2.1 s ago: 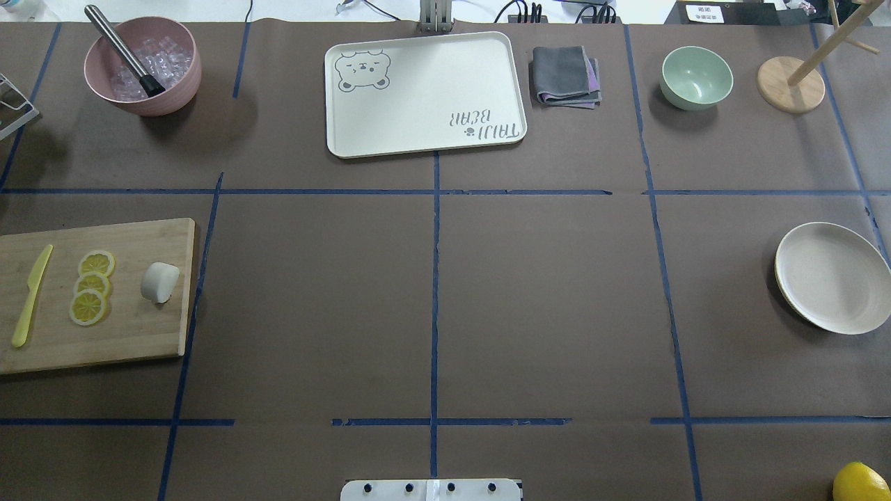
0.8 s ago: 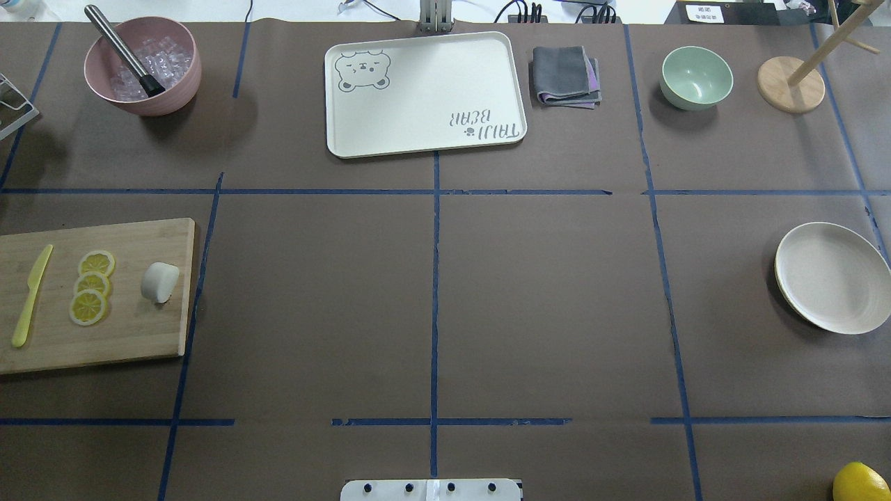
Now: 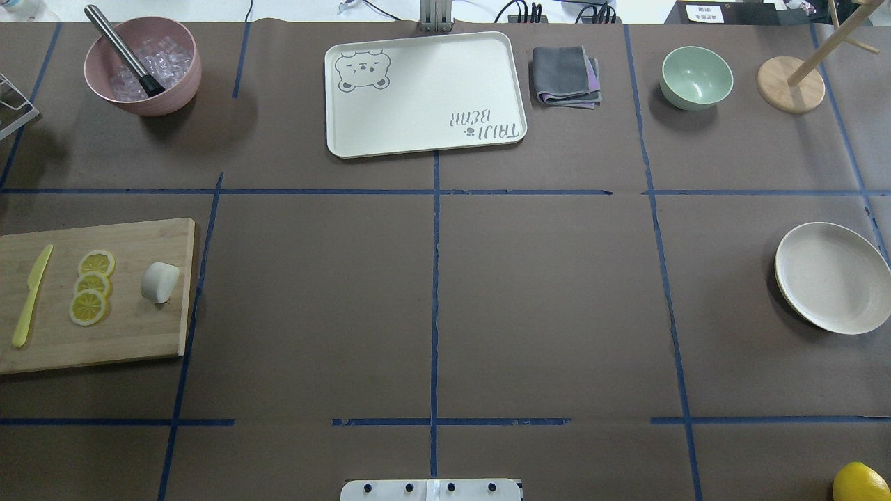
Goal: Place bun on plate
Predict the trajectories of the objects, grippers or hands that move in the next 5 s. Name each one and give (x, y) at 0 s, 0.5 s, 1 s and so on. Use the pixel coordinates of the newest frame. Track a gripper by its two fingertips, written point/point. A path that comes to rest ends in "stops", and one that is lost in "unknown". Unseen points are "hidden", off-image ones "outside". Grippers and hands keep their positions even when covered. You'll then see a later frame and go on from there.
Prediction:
round cream plate: (834, 277) (834, 277) (834, 277) (834, 277) (834, 277) (834, 277) (814, 269) (751, 247) (662, 222) (531, 236) (432, 274)
robot's right gripper: outside outside outside (881, 259)/outside (864, 271)/outside (862, 273)/(890, 275) (861, 265)/(864, 265) (821, 240)/(823, 241) (685, 225)/(687, 226) (556, 253)/(558, 253) (491, 284)/(493, 285)

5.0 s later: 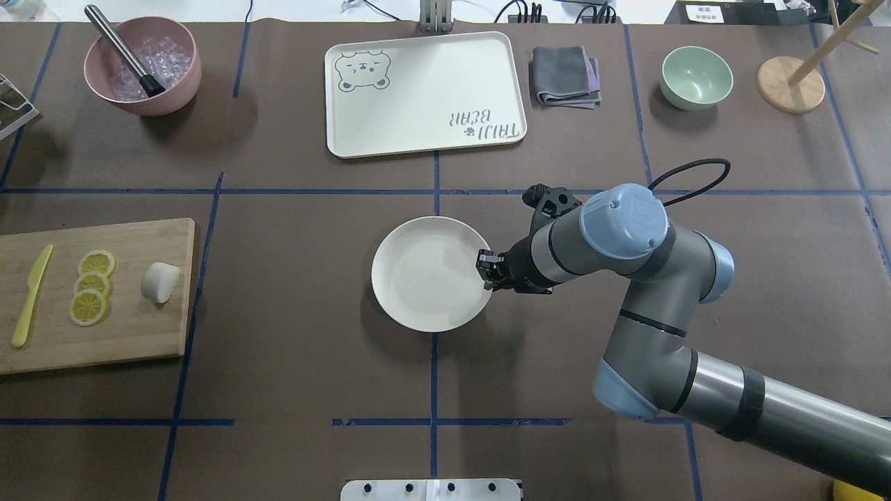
white bun: (160, 283) (160, 283) (160, 283) (160, 283) (160, 283) (160, 283) (160, 283) (160, 283) (157, 283) (174, 279) (269, 271)
robot's left gripper: outside outside outside outside (56, 266)/(98, 278) (126, 270)/(169, 286) (143, 276)/(187, 290) (142, 277)/(187, 291) (155, 283)/(182, 292) (173, 286)/(183, 289) (280, 274)/(292, 275)
robot's right gripper: (491, 284)/(493, 285) (486, 292)/(490, 293) (486, 275)/(514, 286) (565, 233)/(612, 253) (715, 238)/(764, 246) (824, 248)/(874, 247) (843, 250)/outside stops

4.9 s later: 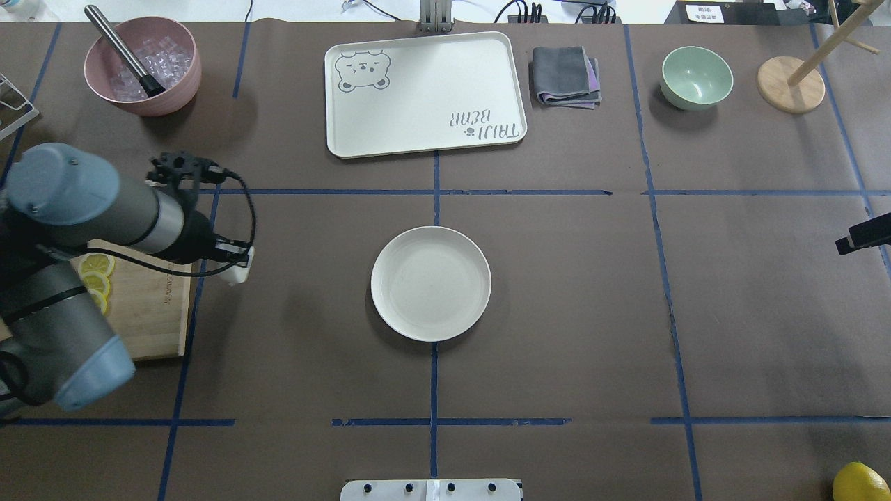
white bun: (235, 264) (349, 288) hidden hidden hidden hidden hidden (432, 291) stops
robot's left gripper: (233, 270)/(244, 272) (368, 293)/(381, 293) (430, 287)/(443, 287) (429, 294)/(442, 293) (421, 295)/(451, 293) (408, 290)/(459, 286) (294, 263)/(353, 270) (112, 237)/(171, 256) outside outside outside
robot's right gripper: (841, 248)/(890, 245) (842, 249)/outside (843, 251)/outside (843, 250)/outside (842, 249)/outside (842, 249)/outside (861, 244)/outside outside outside stops

